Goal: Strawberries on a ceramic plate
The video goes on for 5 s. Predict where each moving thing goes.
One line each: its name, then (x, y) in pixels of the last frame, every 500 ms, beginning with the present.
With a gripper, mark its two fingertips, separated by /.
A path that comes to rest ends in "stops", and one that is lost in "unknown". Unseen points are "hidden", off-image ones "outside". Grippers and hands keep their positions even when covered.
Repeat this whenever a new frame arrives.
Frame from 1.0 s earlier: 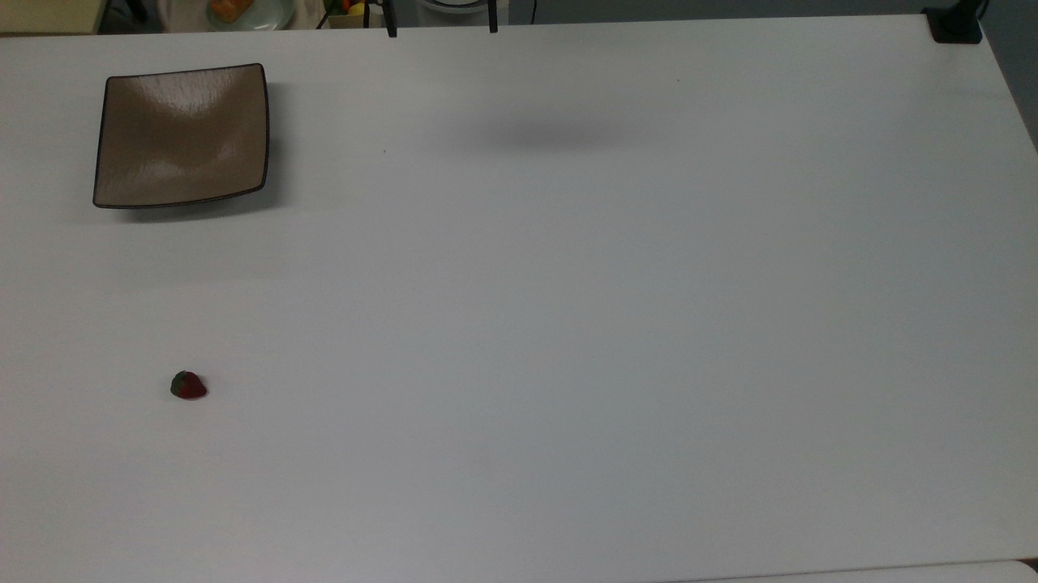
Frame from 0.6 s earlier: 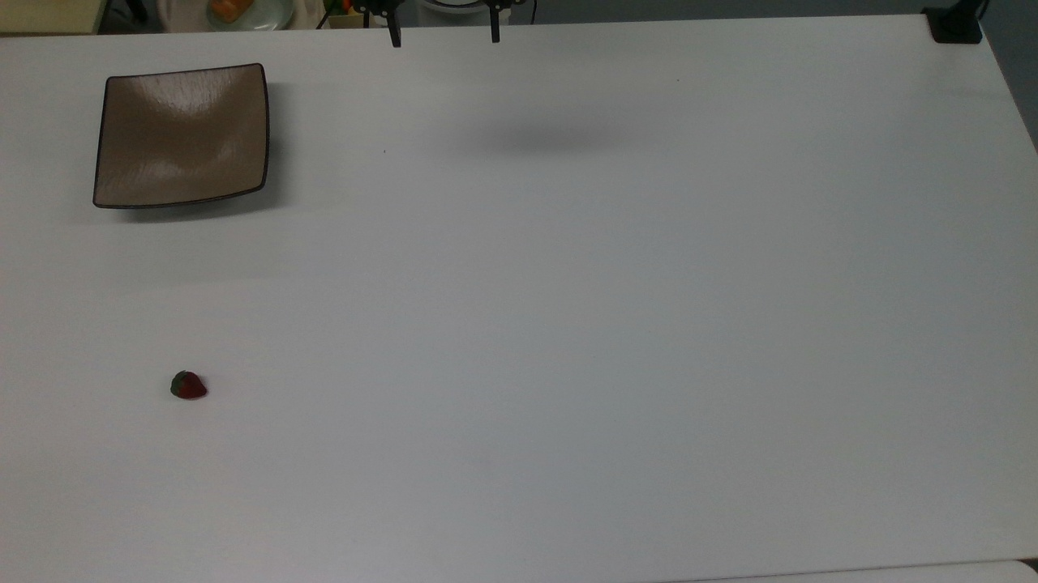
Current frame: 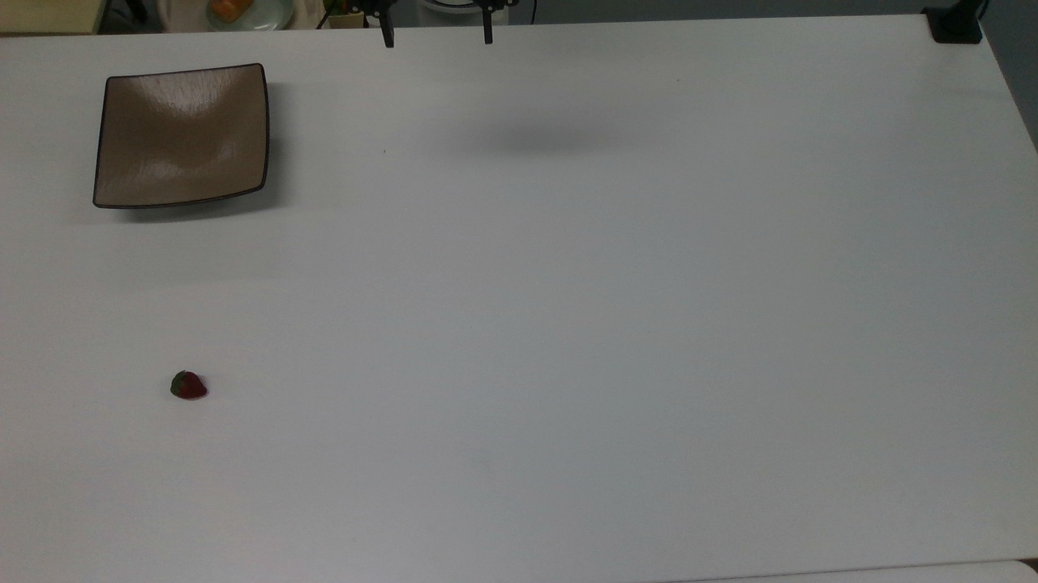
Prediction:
red strawberry: (188, 385) (188, 385) (188, 385) (188, 385) (188, 385) (188, 385) (188, 385) (188, 385) (183, 383) (167, 373) (167, 312)
gripper: (392, 41)/(482, 38) (341, 75)/(432, 78) (270, 171)/(362, 182) (224, 271)/(311, 287) (195, 333)/(273, 353) (187, 366)/(260, 386) (171, 372)/(242, 393) (161, 375)/(228, 395) (171, 388)/(200, 396) (150, 382)/(182, 390) (151, 316)/(184, 325)

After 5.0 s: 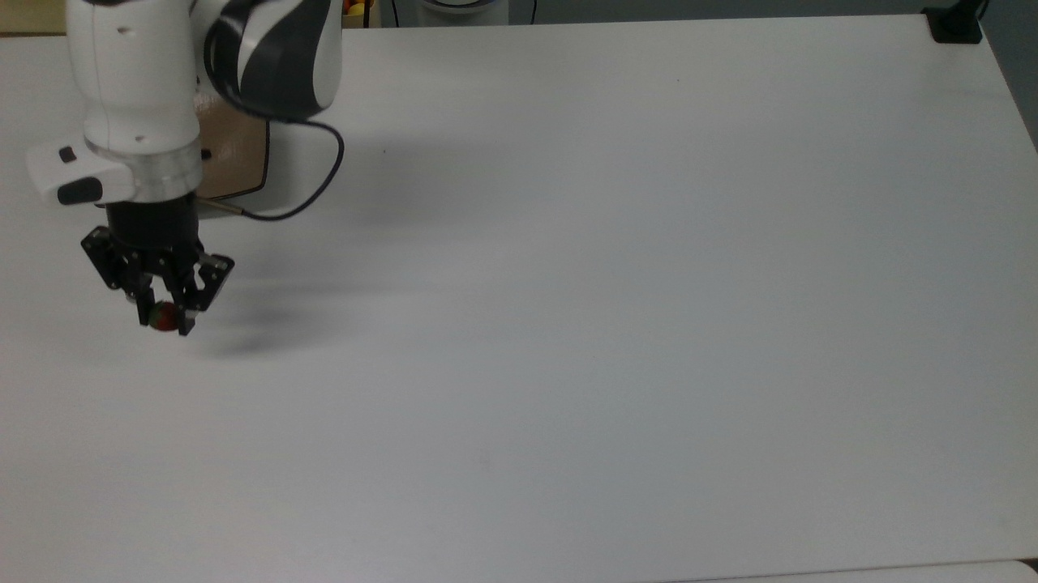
red strawberry: (165, 316) (224, 196) (249, 125) (227, 112) (189, 124) (187, 141) (195, 136) stops
gripper: (150, 318)/(184, 327) (203, 204)/(239, 207) (236, 126)/(268, 124) (216, 112)/(245, 108) (177, 128)/(205, 123) (174, 145)/(203, 142) (151, 144)/(221, 137) (145, 93)/(229, 91) outside (387, 3)/outside (437, 37)/(528, 29)

